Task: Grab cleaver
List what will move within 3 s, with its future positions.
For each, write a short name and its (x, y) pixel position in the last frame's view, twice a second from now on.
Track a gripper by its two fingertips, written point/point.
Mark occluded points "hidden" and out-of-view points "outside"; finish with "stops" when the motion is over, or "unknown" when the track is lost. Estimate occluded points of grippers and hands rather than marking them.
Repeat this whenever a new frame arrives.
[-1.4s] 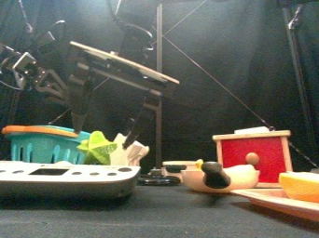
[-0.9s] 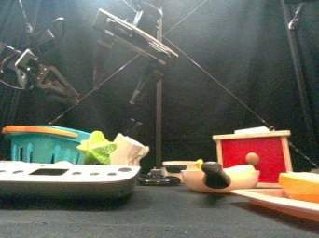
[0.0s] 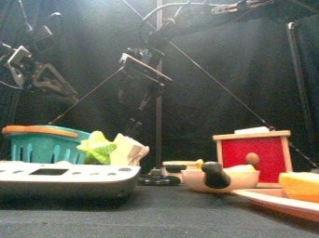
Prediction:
robot's right gripper: (122, 95)/(142, 103) (122, 102)/(138, 110) (125, 111)/(140, 118) (125, 113)/(140, 120) (128, 119)/(140, 124) (129, 122)/(138, 125) (127, 122)/(132, 124)

